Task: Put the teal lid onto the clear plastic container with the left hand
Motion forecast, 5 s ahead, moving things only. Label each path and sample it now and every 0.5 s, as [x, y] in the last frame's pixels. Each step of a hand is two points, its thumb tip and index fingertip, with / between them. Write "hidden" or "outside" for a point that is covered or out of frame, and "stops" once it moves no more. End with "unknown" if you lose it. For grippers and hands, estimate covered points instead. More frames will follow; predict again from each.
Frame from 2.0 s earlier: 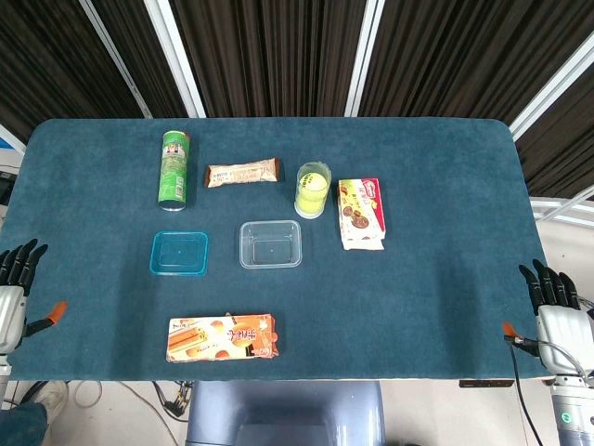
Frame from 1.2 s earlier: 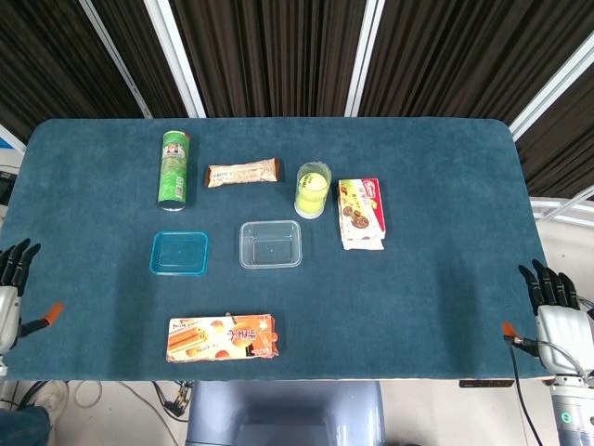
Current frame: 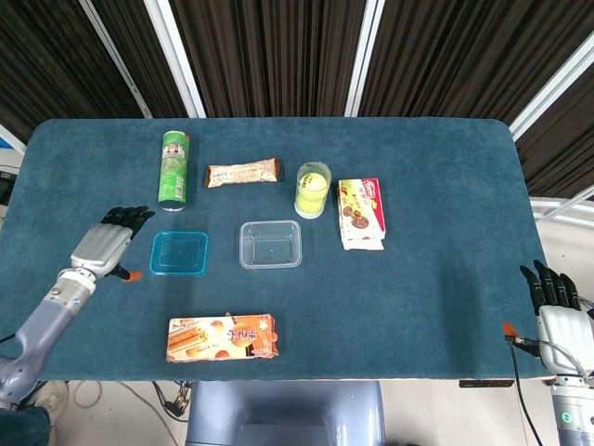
teal lid: [179, 254] [179, 254] [179, 254] [179, 254] [179, 254] [179, 254] [179, 254] [179, 254] [178, 252] [175, 249] [182, 241]
left hand: [141, 274]/[155, 213] [159, 268]/[174, 211] [166, 277]/[183, 222] [172, 279]/[190, 224] [176, 278]/[195, 225] [175, 280]/[194, 225] [177, 279]/[194, 224] [177, 278]/[194, 224] [176, 277]/[193, 223] [172, 275]/[189, 220] [179, 268]/[194, 211]

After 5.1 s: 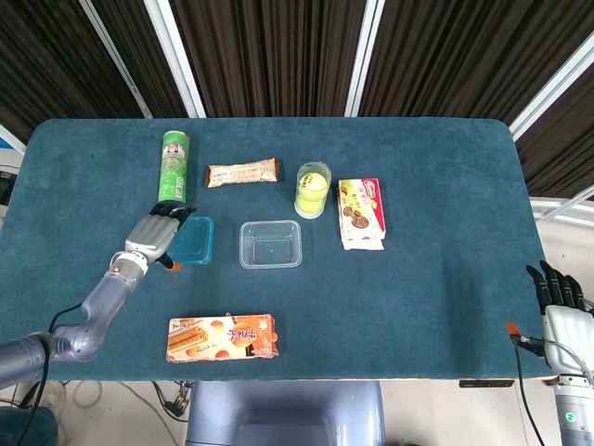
teal lid: [184, 240] [209, 219] [241, 224] [260, 236] [267, 241] stops
left hand: [181, 267]/[196, 209] [206, 248]/[223, 187] [239, 255]/[251, 193] [257, 263]/[270, 204] [264, 270]/[275, 211] stops

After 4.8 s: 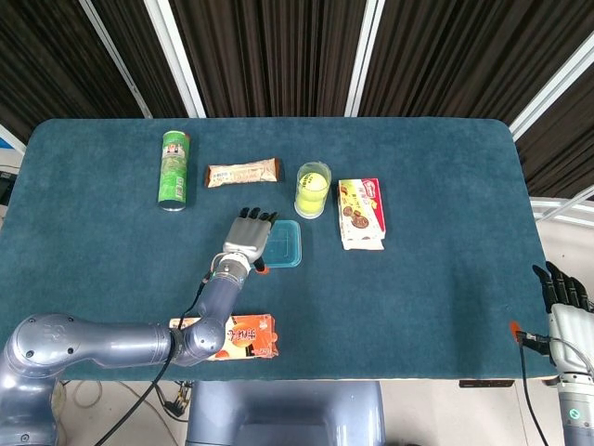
left hand: [267, 270]/[277, 213] [266, 271]/[274, 214] [264, 271]/[272, 214] [271, 271]/[280, 214] [273, 271]/[281, 214] [272, 270]/[279, 213] [271, 271]/[279, 215] [269, 270]/[279, 216] [267, 268]/[280, 215] [263, 263]/[281, 210] [268, 241]/[278, 217]

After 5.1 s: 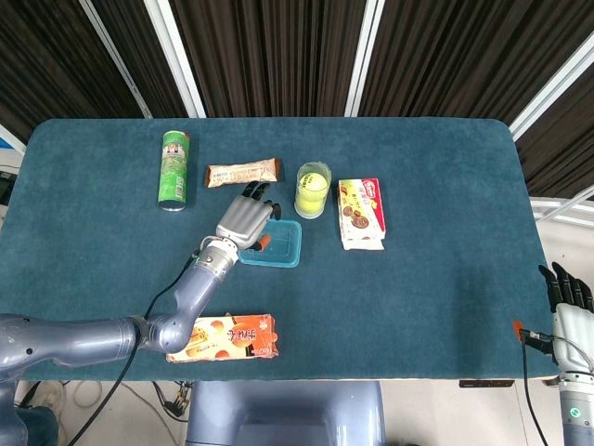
left hand: [269, 236]/[278, 218] [276, 235]/[277, 230] [278, 230]/[278, 228] [282, 233]/[282, 231] [286, 237]/[285, 235] [291, 240]/[291, 238] [291, 237]/[291, 235] [291, 233]/[291, 231] stops

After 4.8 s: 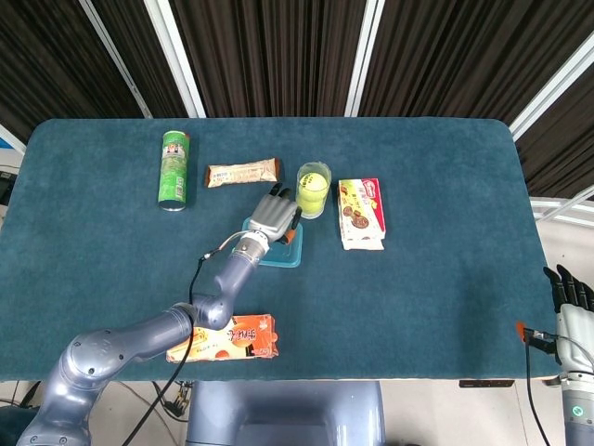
left hand: [293, 231]/[292, 230] [294, 232]/[293, 230] [294, 232]/[293, 230] [293, 233]/[292, 231] [293, 237]/[293, 235] [293, 250]/[294, 249] [286, 262]/[287, 259] [289, 266]/[289, 263] stops

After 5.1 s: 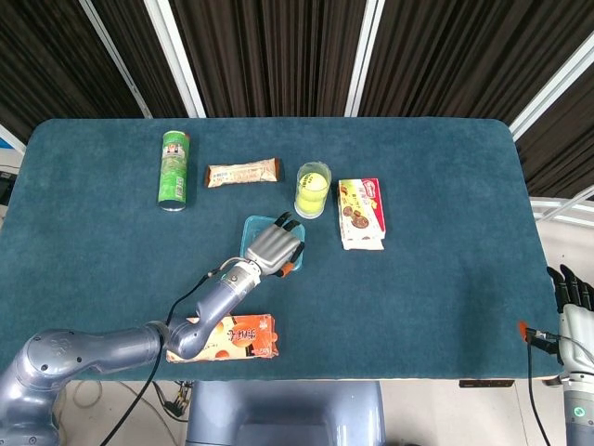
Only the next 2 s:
left hand: [292, 265]/[291, 262] [290, 264]/[289, 262] [289, 264]/[288, 261] [288, 262]/[288, 259] [272, 256]/[273, 253]

